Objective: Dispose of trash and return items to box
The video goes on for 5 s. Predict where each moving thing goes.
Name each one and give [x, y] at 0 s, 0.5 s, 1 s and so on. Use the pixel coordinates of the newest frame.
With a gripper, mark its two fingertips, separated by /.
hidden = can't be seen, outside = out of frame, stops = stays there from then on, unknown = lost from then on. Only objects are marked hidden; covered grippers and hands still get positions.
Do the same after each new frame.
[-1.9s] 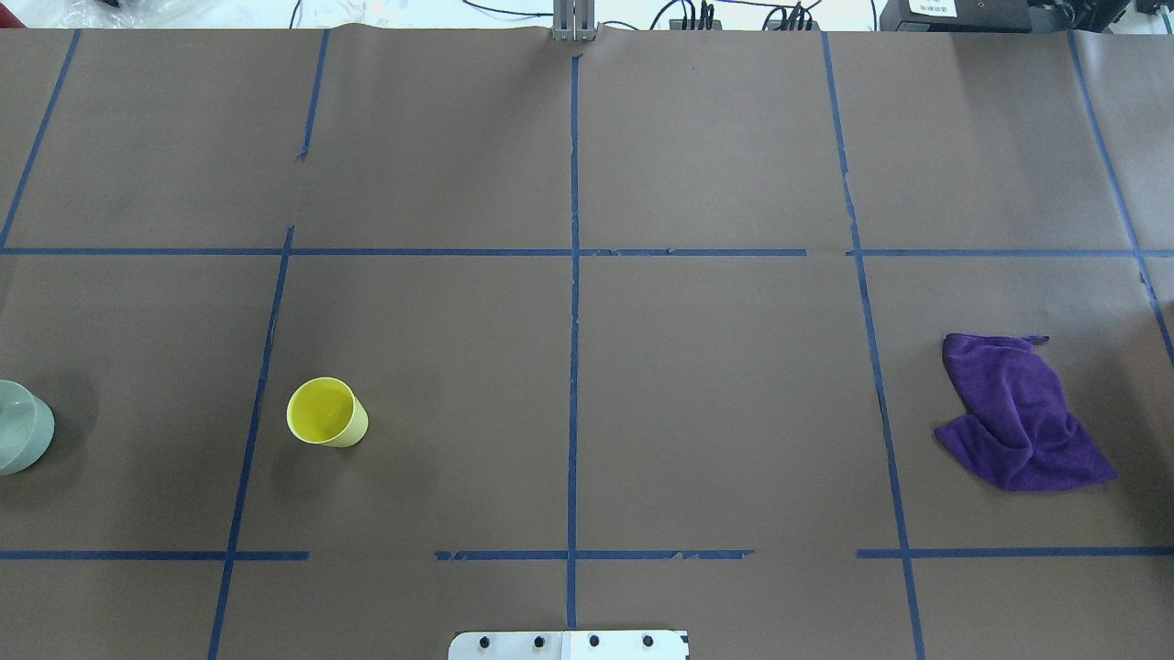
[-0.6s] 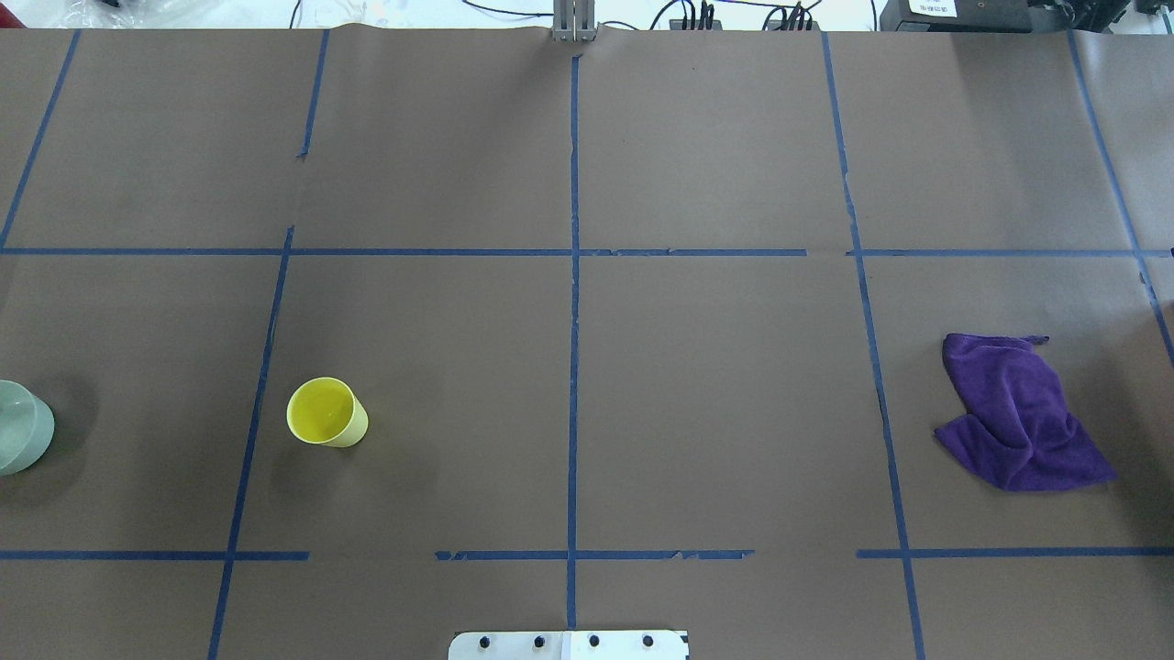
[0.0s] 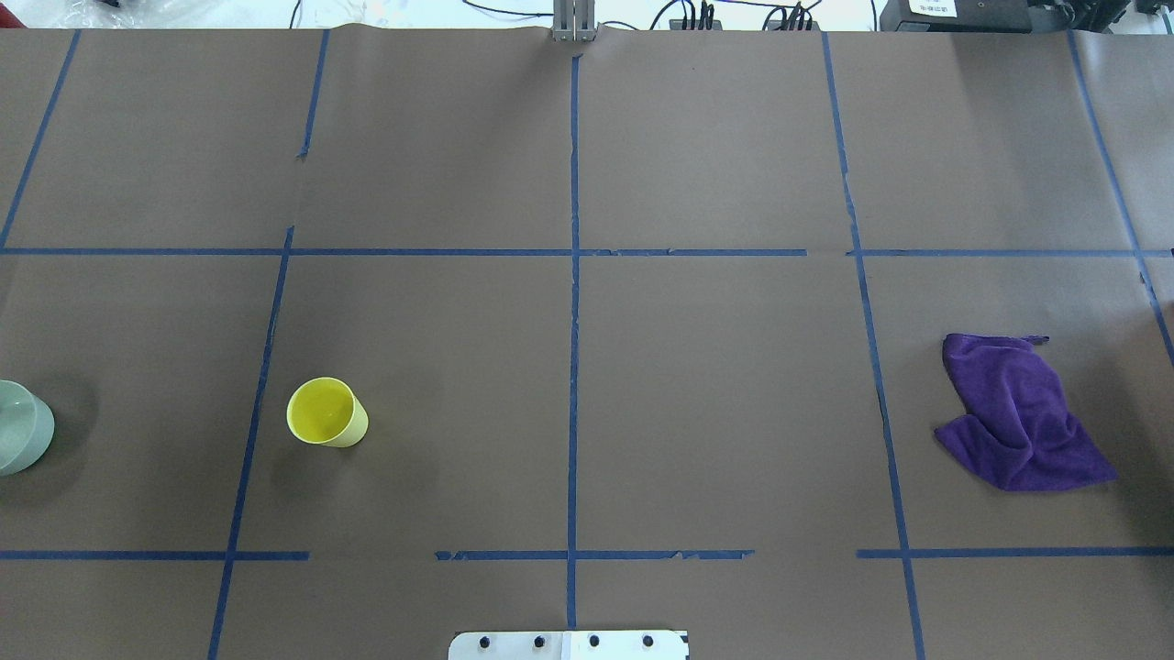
robot's left gripper: outside outside outside outside outside outside [140, 296]/[207, 303] [226, 378]/[296, 375] [249, 408]/[319, 401] [265, 412]/[335, 407] [298, 413]/[323, 411]
robot's right gripper: outside outside [1172, 258]/outside [1172, 259]/outside [1166, 258]/outside [1160, 262]/outside [1156, 268]/outside stops

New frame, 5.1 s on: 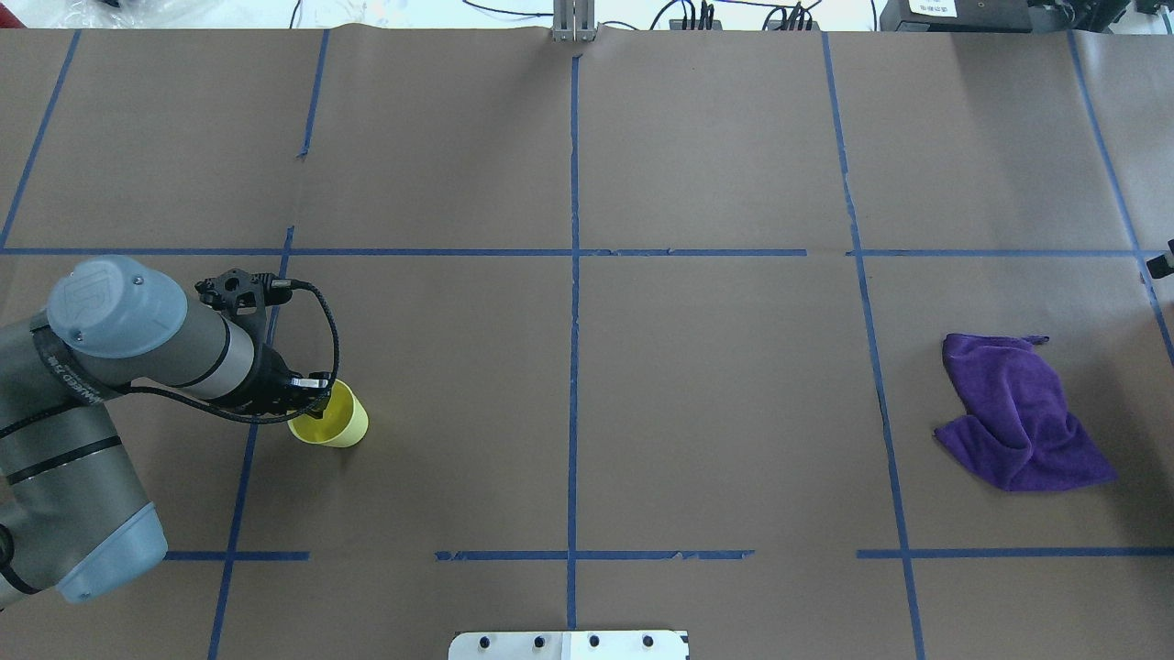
yellow cup: [328, 412] [253, 355] [183, 301] hidden hidden hidden hidden hidden hidden hidden hidden
robot's left gripper: [305, 412]/[319, 411] [292, 375]/[295, 374] [73, 291]/[76, 291] outside outside outside outside outside outside outside outside
robot's right gripper: [1151, 273]/outside [1135, 276]/outside [1113, 294]/[1168, 283] [1111, 302]/[1165, 291] [1111, 304]/[1165, 293] [1108, 306]/[1162, 296] [1102, 310]/[1156, 299] [1100, 311]/[1153, 300] [1098, 311]/[1151, 299] [1065, 315]/[1118, 306] [998, 355]/[1051, 360]

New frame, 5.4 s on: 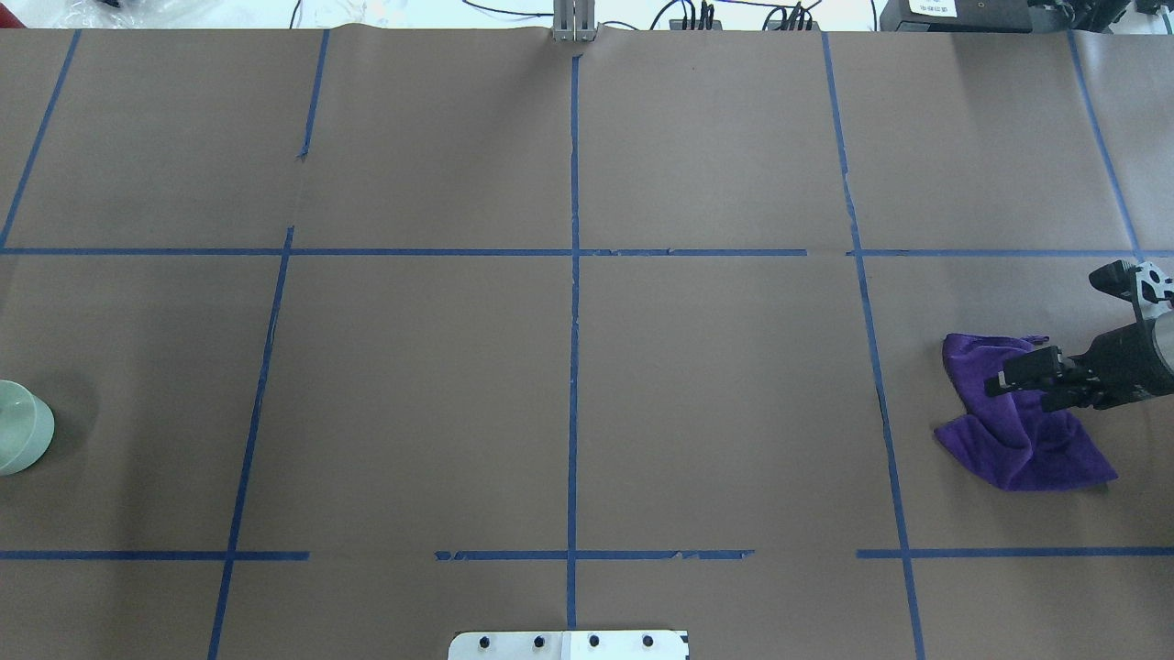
purple cloth: [1020, 416] [1020, 416] [1019, 417] [1015, 416] [1020, 391] [1085, 325] [1135, 288] hidden hidden hidden hidden
robot's left gripper: outside outside outside outside outside outside outside outside outside outside/[2, 271] outside/[43, 321]
robot's right gripper: [984, 390]/[1036, 404] [973, 416]/[1026, 434] [979, 435]/[1021, 449] [998, 447]/[1001, 448] [1011, 405]/[1014, 406] [1157, 294]/[1159, 297] outside outside outside outside outside

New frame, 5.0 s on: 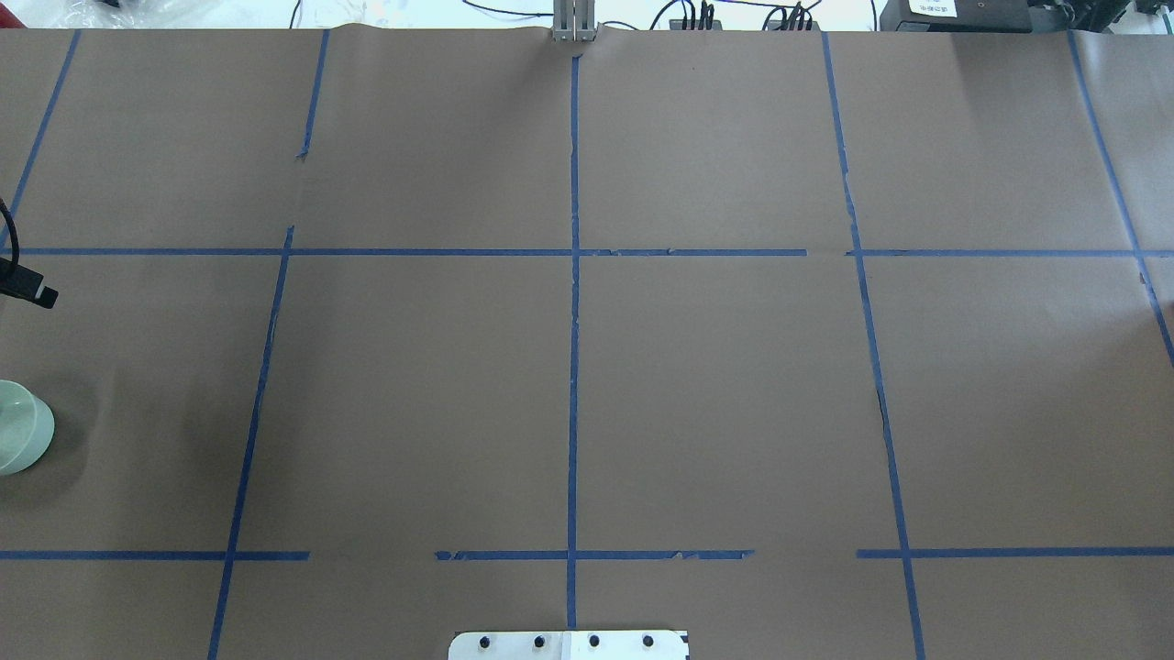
robot's left gripper: outside/[45, 317] outside/[38, 374] [19, 424]/[88, 424] [1, 436]/[74, 436] [4, 437]/[71, 437] [23, 443]/[68, 444] [37, 430]/[41, 430] outside outside outside outside

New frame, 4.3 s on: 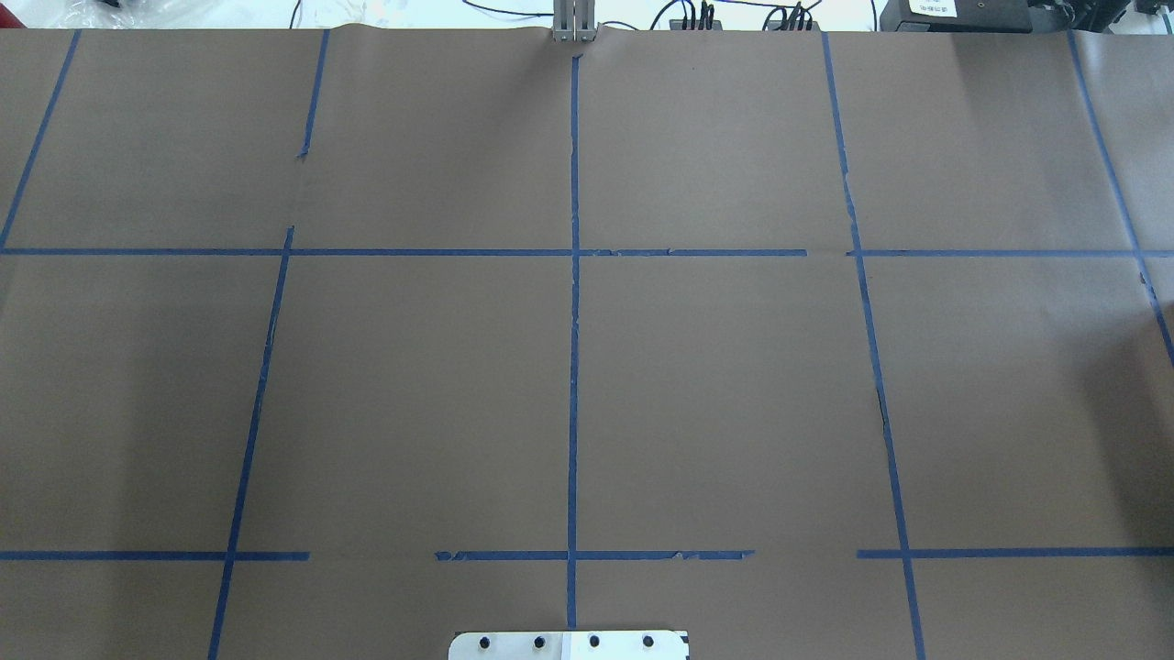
robot's right gripper: outside outside outside outside outside outside outside [1159, 295]/outside [1143, 304]/outside [1137, 317]/outside [1163, 296]/outside

